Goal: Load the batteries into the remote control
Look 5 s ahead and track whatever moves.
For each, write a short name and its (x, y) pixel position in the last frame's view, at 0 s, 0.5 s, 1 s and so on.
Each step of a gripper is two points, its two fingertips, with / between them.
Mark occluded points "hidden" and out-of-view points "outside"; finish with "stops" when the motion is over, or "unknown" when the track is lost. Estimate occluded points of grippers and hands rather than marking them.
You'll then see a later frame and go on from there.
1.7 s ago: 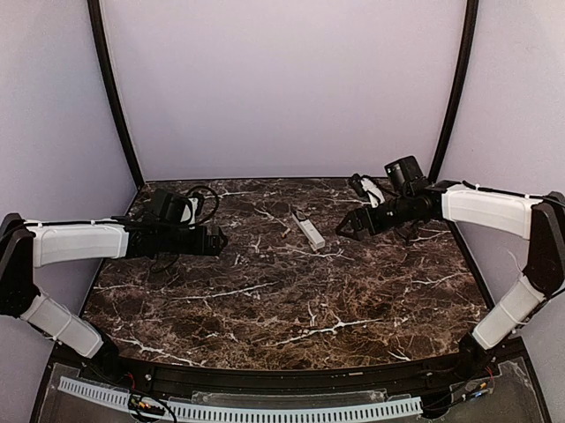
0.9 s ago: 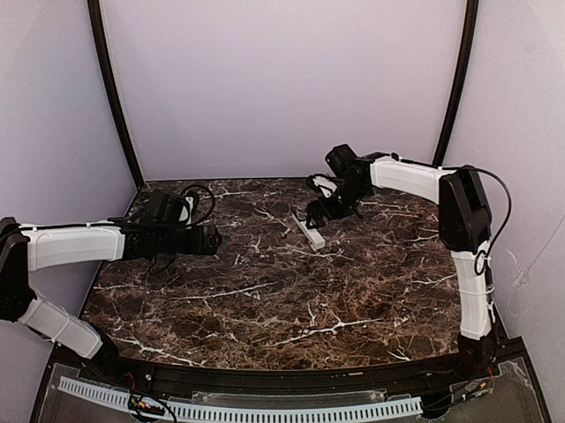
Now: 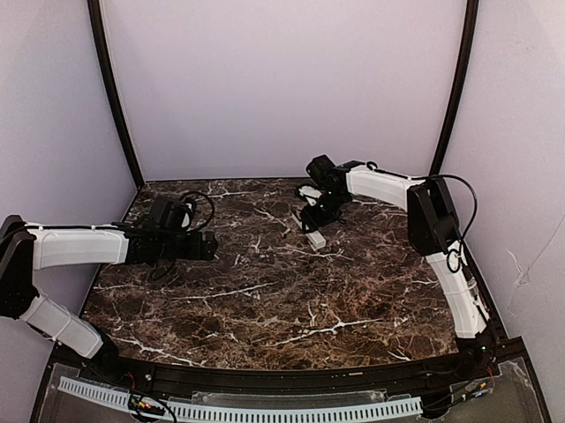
white remote control: (308, 230) (308, 224) (307, 205) (310, 174) (311, 166) (304, 175) (301, 178) (300, 180) (298, 208) (296, 246) (306, 282)
white battery cover with label: hidden hidden hidden hidden (309, 167) (301, 176) (298, 178) (297, 181) (296, 208) (296, 244) (305, 279)
left gripper: (218, 247)/(216, 241) (216, 240)/(214, 234) (215, 226)/(213, 220) (245, 223)/(236, 209) (284, 229)/(271, 207) (313, 224)/(303, 202) (314, 212)/(305, 195) (315, 213)/(307, 202) (299, 239)/(292, 228) (279, 274)/(274, 260) (283, 300)/(280, 281)
right gripper: (304, 232)/(313, 226) (304, 227)/(313, 221) (303, 208)/(311, 203) (307, 178)/(314, 173) (308, 173)/(314, 167) (302, 183)/(309, 174) (300, 186)/(306, 175) (306, 190)/(307, 172) (328, 220)/(328, 193) (353, 258)/(352, 222) (344, 292)/(337, 257)

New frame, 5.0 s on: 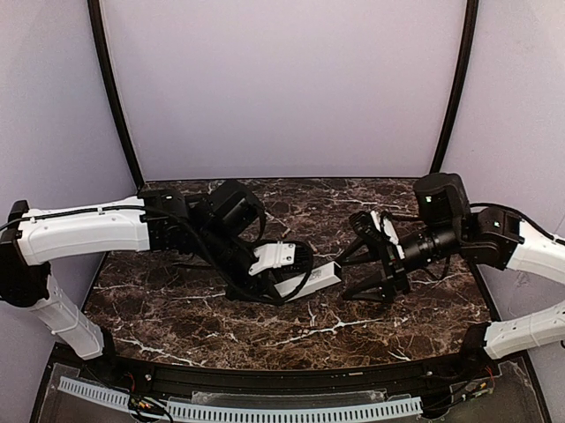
white remote control: (307, 282) (308, 285) (309, 287) (309, 286) (310, 285) (312, 281) (313, 277) (313, 274) (316, 248) (314, 241) (313, 237)
white battery cover with label: (306, 279) (308, 283) (309, 285) (309, 284) (310, 283) (312, 279) (313, 275) (313, 272) (316, 245) (314, 238) (313, 234)
left gripper: (283, 300)/(281, 281) (285, 303)/(282, 284) (287, 305)/(283, 286) (287, 304)/(283, 285) (287, 303)/(284, 284) (289, 300)/(285, 281) (291, 297)/(287, 279) (271, 277)/(260, 238) (263, 238)/(243, 215) (276, 233)/(264, 219) (282, 224)/(275, 218)
right gripper: (342, 295)/(335, 261) (331, 298)/(330, 265) (323, 299)/(325, 269) (322, 297)/(325, 269) (323, 294)/(326, 269) (324, 291)/(328, 266) (325, 286)/(329, 263) (329, 283)/(333, 263) (331, 261)/(338, 243) (328, 254)/(337, 237) (327, 251)/(337, 234)

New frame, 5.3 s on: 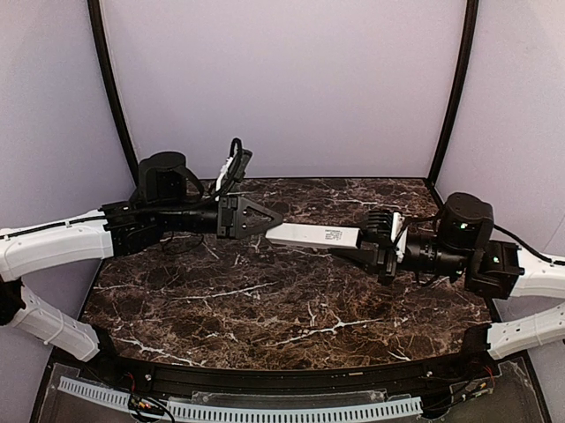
white remote control: (313, 236) (319, 226) (320, 223) (318, 227) (316, 230) (315, 230) (315, 231) (316, 230) (313, 233) (313, 228) (316, 229)
white battery cover with label: (313, 234) (319, 224) (320, 221) (318, 225) (315, 228) (315, 229) (315, 230) (315, 229) (312, 231) (312, 227) (315, 227)
right gripper: (328, 250)/(337, 234) (332, 242)/(343, 224) (335, 241)/(347, 222) (335, 244)/(345, 226) stops

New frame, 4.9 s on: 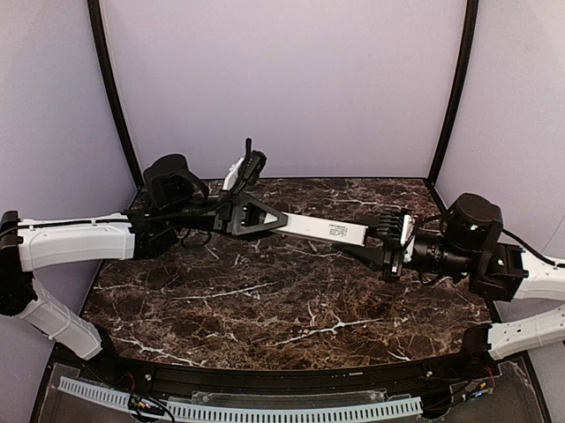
white remote control: (315, 229) (320, 228) (322, 230) (319, 232) (326, 230) (333, 229) (347, 231) (351, 229) (352, 227) (357, 226) (340, 249)
white battery cover with label: (314, 227) (320, 226) (321, 228) (318, 229) (307, 215) (295, 200) (285, 219) (319, 264) (341, 286) (347, 292) (347, 292)
left gripper: (288, 219)/(281, 222) (281, 217)/(276, 219) (280, 221)/(276, 219) (279, 221)/(274, 219) (268, 210)/(264, 207) (256, 198)/(253, 195) (256, 217)/(253, 214) (296, 259)/(293, 255) (317, 280)/(320, 273) (318, 283)/(330, 271) (293, 283)/(298, 257)
right gripper: (332, 245)/(343, 227) (335, 245)/(346, 227) (337, 246)/(348, 229) (336, 248)/(345, 230) (341, 246)/(350, 229) (346, 244)/(355, 228) (360, 247)/(370, 230) (364, 245)/(374, 229) (365, 244)/(376, 227) (369, 241)/(380, 226) (353, 262)/(362, 243)

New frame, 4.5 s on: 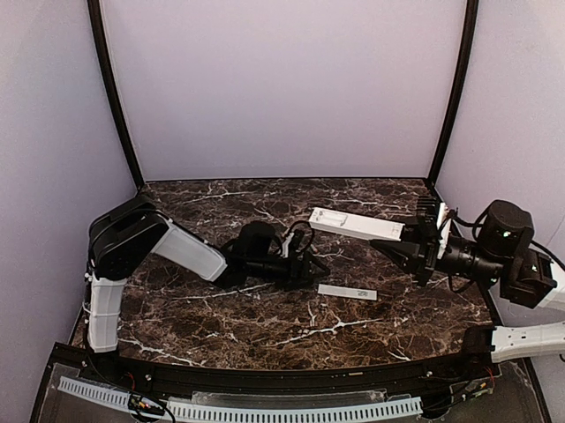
white remote control: (357, 226) (340, 249) (323, 272) (314, 280) (313, 275) (304, 243) (297, 218) (299, 218) (301, 215) (328, 209) (361, 206)
left gripper: (318, 283)/(330, 271) (293, 283)/(298, 257) (269, 284)/(266, 243) (288, 307)/(285, 269) (293, 298)/(287, 271) (286, 271)/(279, 251) (282, 250)/(273, 234) (286, 249)/(277, 233) (290, 245)/(281, 231) (285, 233)/(277, 223) (277, 220)/(274, 216)
right gripper: (369, 241)/(380, 226) (353, 262)/(362, 243) (338, 282)/(344, 260) (332, 288)/(336, 266) (331, 283)/(334, 261) (319, 248)/(322, 236) (312, 209)/(316, 207) (316, 191)/(321, 190) (317, 193)/(322, 189) (344, 190)/(348, 186) (376, 187)/(381, 185)

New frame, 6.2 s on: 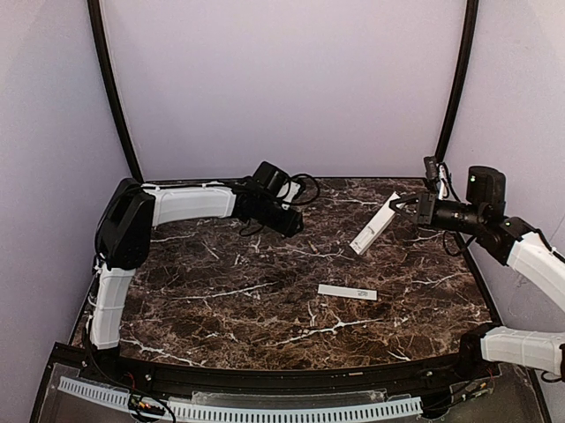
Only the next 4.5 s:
white remote control: (375, 224) (374, 225) (373, 227) (373, 227) (368, 232) (363, 238) (358, 248) (347, 260) (329, 267) (317, 270)
left gripper: (290, 237)/(301, 229) (288, 237)/(299, 230) (286, 237)/(296, 231) (283, 237)/(291, 232) (272, 248)/(278, 244) (256, 280)/(261, 276) (251, 303)/(255, 299) (248, 304)/(253, 300) (251, 292)/(252, 288) (256, 280)/(254, 276)
right gripper: (389, 204)/(394, 202) (388, 206)/(392, 204) (386, 207)/(391, 205) (386, 208)/(390, 205) (381, 212)/(385, 209) (376, 218)/(380, 215) (368, 227)/(373, 224) (355, 238)/(359, 235) (334, 245)/(339, 242) (321, 247)/(327, 244)

